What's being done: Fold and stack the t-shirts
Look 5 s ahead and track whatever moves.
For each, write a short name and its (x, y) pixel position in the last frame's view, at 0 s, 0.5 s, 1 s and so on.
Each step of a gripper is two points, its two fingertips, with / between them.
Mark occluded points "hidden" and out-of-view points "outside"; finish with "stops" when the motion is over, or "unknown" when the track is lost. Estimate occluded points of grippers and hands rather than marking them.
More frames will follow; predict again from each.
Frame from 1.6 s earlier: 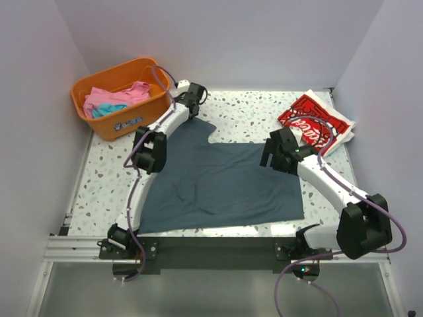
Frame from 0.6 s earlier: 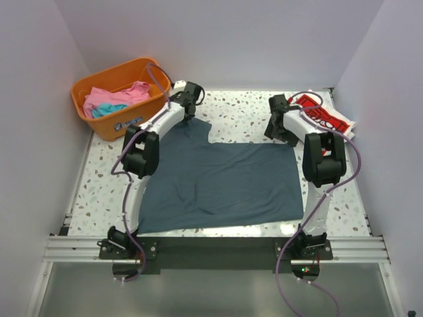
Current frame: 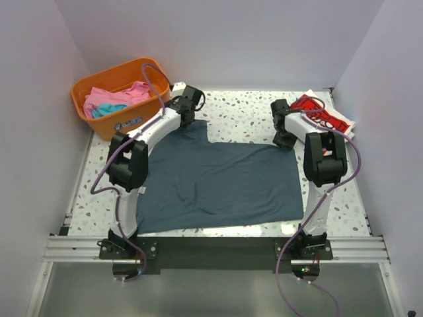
dark blue-gray t-shirt: (215, 182) (216, 182) (217, 186) (218, 192) (218, 196) stops
robot's left gripper: (181, 121)/(181, 121) (178, 128)/(178, 127) (172, 140)/(172, 140) (169, 170)/(169, 170) (167, 185)/(167, 185) (172, 201)/(172, 201) (164, 209)/(188, 213) (175, 193)/(199, 194) (180, 198)/(203, 200) (200, 203)/(217, 211) (202, 211)/(218, 227)
robot's right gripper: (283, 146)/(290, 149) (287, 149)/(288, 149) (286, 151)/(286, 151) (287, 162)/(288, 162) (291, 165)/(291, 165) (291, 167)/(291, 167) (287, 174)/(308, 182) (265, 168)/(287, 173) (265, 175)/(286, 179) stops

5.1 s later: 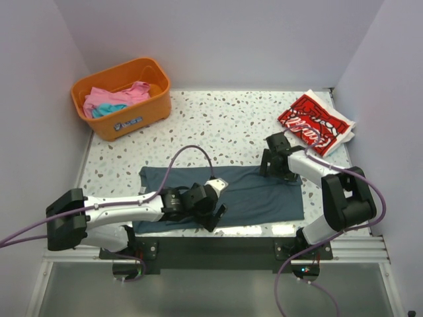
dark blue-gray t-shirt: (218, 197) (218, 197) (218, 197) (218, 197) (220, 192) (230, 179) (230, 171) (218, 172) (217, 168) stops
robot's left gripper: (199, 208)/(217, 223) (193, 190)/(215, 196) (224, 202)/(244, 213) (201, 181)/(224, 186) (158, 198)/(179, 191) (194, 141)/(213, 136) (221, 117)/(238, 112) (215, 113)/(230, 106) (211, 112)/(227, 104) (212, 123)/(234, 124) (178, 224)/(198, 225)
robot's right gripper: (266, 175)/(287, 180) (266, 175)/(287, 180) (266, 175)/(288, 180) (265, 169)/(288, 174) (257, 171)/(278, 174) (256, 183)/(277, 189) (223, 211)/(243, 212) (216, 227)/(238, 224) (221, 219)/(243, 218) (231, 223)/(252, 224) (235, 233)/(256, 234)

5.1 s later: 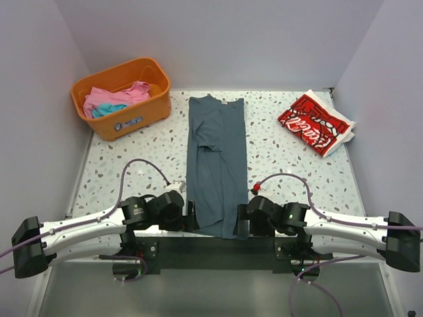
dark blue-gray t-shirt: (217, 168) (217, 168) (216, 171) (216, 165) (216, 152) (215, 147) (215, 145) stops
robot's left gripper: (178, 226)/(198, 227) (183, 231)/(194, 231) (193, 232)/(193, 232) (195, 229)/(196, 229) (199, 185)/(199, 185) (197, 163)/(197, 163) (196, 156)/(196, 156) (185, 152)/(206, 149) (178, 161)/(200, 158) (175, 148)/(195, 144) (169, 165)/(189, 160)
robot's right gripper: (234, 233)/(254, 234) (232, 233)/(247, 235) (239, 237)/(240, 237) (238, 228)/(238, 228) (231, 183)/(232, 183) (233, 159)/(234, 160) (234, 153)/(235, 153) (222, 146)/(244, 149) (228, 165)/(249, 168) (234, 167)/(256, 170) (232, 178)/(252, 182)

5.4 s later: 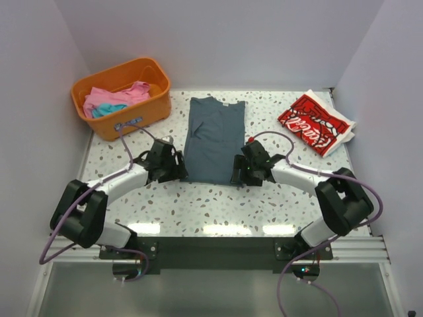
dark blue-gray t-shirt: (215, 143) (214, 150) (215, 160) (220, 165) (222, 153) (222, 150) (223, 147) (223, 147) (222, 146) (221, 144) (224, 173)
robot's left gripper: (173, 178)/(187, 175) (185, 178)/(185, 178) (189, 200)/(190, 200) (192, 189)/(192, 189) (190, 146)/(190, 146) (190, 128)/(191, 128) (184, 129)/(201, 124) (182, 132)/(202, 127) (199, 129)/(217, 126) (197, 129)/(214, 126) (194, 160)/(214, 159)
robot's right gripper: (231, 181)/(246, 184) (234, 183)/(239, 183) (241, 204)/(241, 204) (253, 194)/(253, 194) (254, 151)/(255, 151) (249, 136)/(249, 136) (239, 127)/(250, 131) (232, 129)/(250, 134) (221, 127)/(237, 133) (221, 126)/(238, 131) (223, 156)/(240, 160)

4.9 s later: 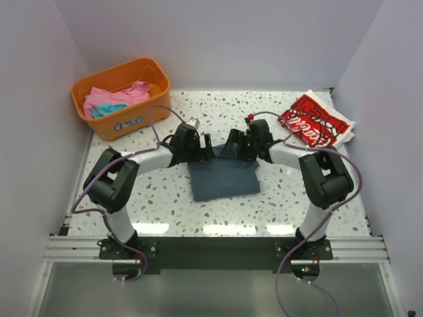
dark blue-gray t-shirt: (223, 173) (225, 177) (225, 177) (225, 177) (236, 164) (260, 137) (277, 114) (298, 101) (308, 99) (309, 112) (313, 119)
robot's left gripper: (195, 158)/(214, 156) (182, 142)/(204, 139) (149, 180)/(171, 175) (146, 185)/(169, 179) (144, 185)/(166, 178) stops
robot's right gripper: (222, 153)/(239, 157) (239, 156)/(260, 157) (245, 170)/(265, 169) (242, 174)/(249, 173) (255, 161)/(257, 161) (274, 116)/(276, 116) (296, 95)/(298, 95) (308, 84)/(309, 85) (323, 87)/(325, 88) (334, 117)/(336, 118) (330, 118)/(347, 131)

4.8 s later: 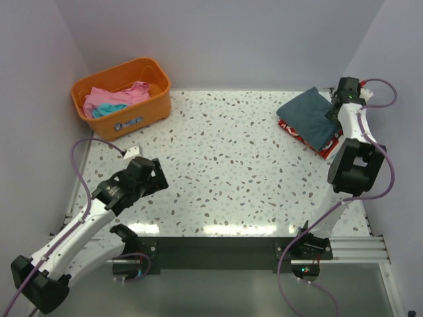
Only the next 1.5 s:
robot's right gripper: (334, 121)/(342, 127) (324, 118)/(343, 133) (283, 164)/(303, 174) (289, 166)/(308, 175)

